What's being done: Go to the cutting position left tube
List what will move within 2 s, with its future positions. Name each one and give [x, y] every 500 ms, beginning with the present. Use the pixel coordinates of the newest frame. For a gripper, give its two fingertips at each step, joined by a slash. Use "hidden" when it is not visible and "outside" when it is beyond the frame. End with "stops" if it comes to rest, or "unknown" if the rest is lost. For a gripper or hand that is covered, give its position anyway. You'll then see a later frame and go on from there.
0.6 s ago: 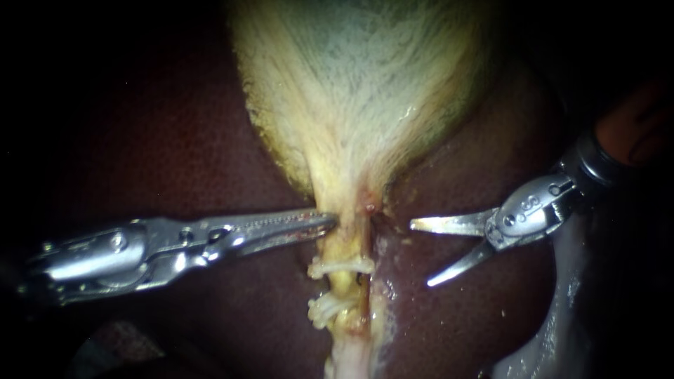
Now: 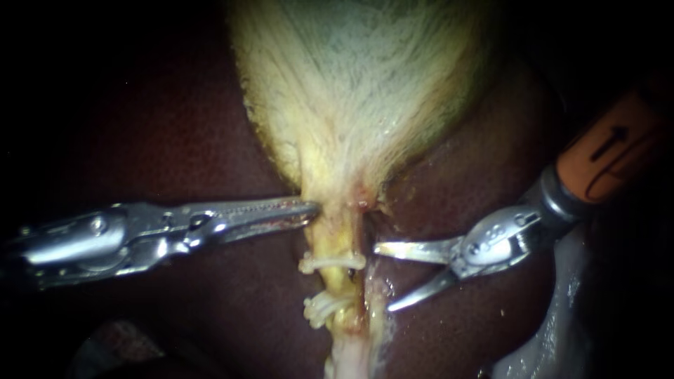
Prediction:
yellowish tube with white clips: [338, 280] [333, 283] [331, 294] stops
left gripper: [320, 205]/[318, 215] [303, 211]/[301, 220] [307, 228]/[305, 237] [310, 230]/[308, 239] [312, 221]/[310, 230]
right gripper: [374, 248]/[388, 310] [334, 268]/[341, 322] [329, 271]/[330, 321] [323, 276]/[315, 325] [316, 283]/[298, 333]

